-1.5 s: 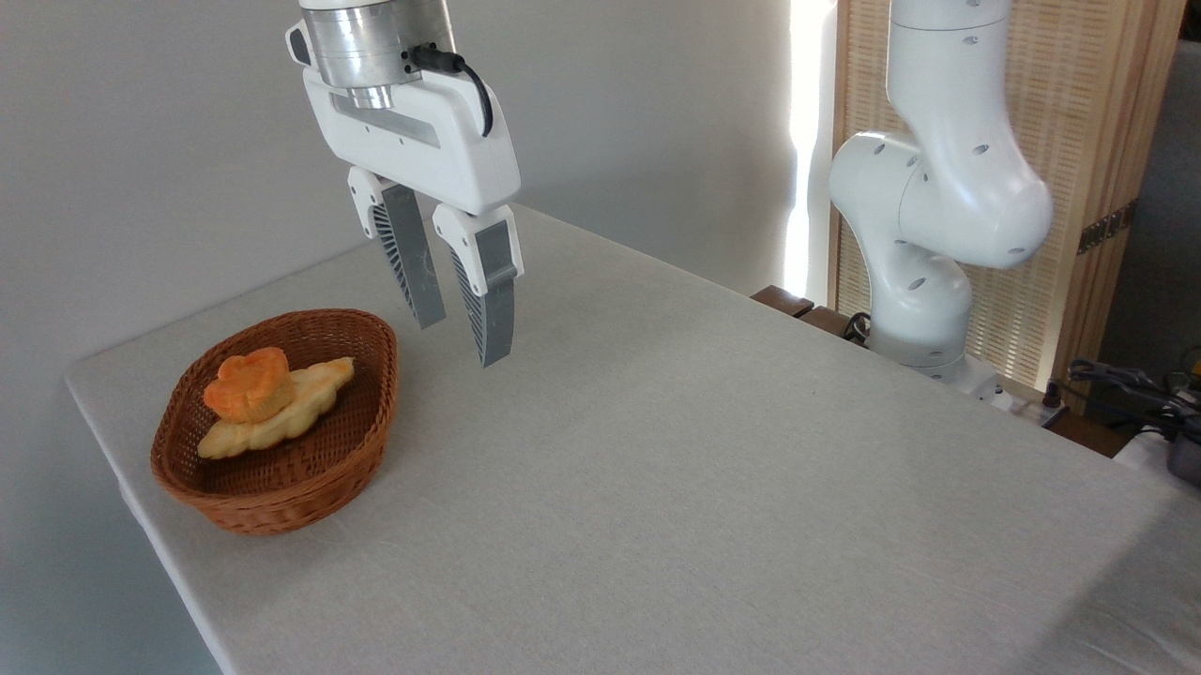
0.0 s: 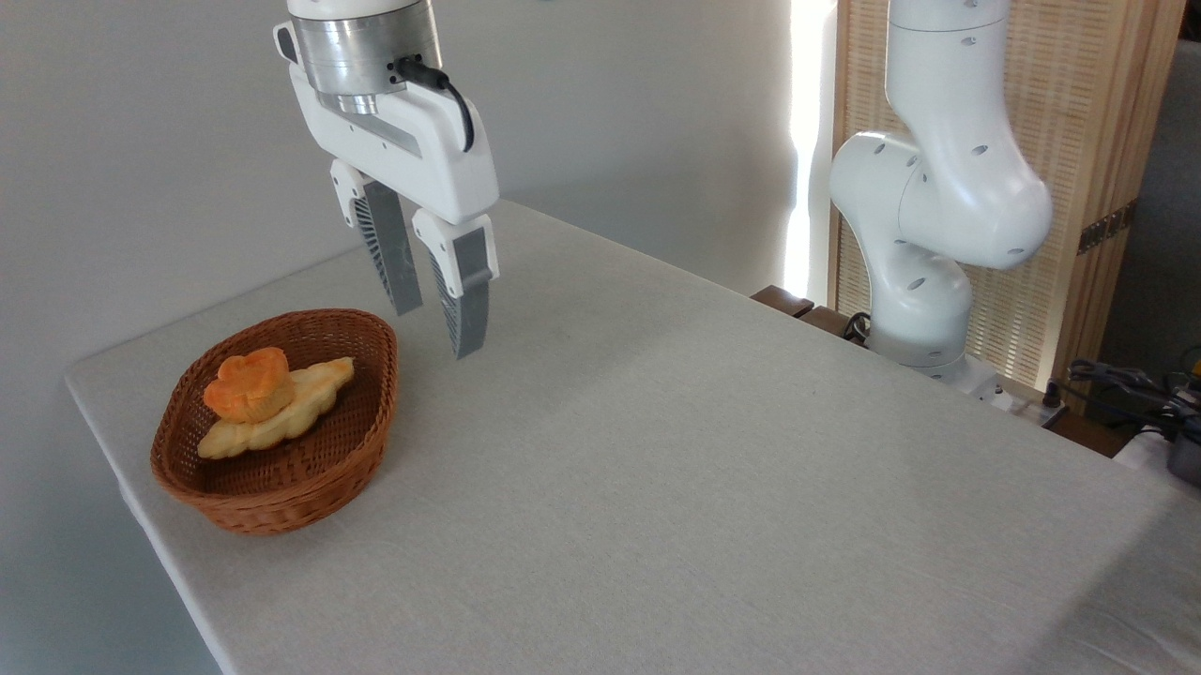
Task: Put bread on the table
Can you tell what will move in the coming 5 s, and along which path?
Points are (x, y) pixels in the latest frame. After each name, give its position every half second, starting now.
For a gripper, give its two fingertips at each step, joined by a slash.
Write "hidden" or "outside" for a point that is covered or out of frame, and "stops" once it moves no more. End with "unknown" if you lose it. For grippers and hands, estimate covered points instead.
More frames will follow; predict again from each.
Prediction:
orange muffin-shaped bread: (250, 386) (250, 386) (250, 386) (249, 387) (263, 380) (342, 337) (495, 358) (559, 405) (570, 407) stops
white gripper with gray fingers: (407, 309)/(467, 352) (296, 327)/(327, 378) (245, 352)/(261, 404) (243, 369)/(258, 413) (262, 373)/(269, 389) (334, 332)/(349, 347) (486, 351)/(497, 369) (503, 367)/(527, 403) (482, 348)/(512, 387) (445, 285)/(506, 330) (456, 294)/(524, 341)

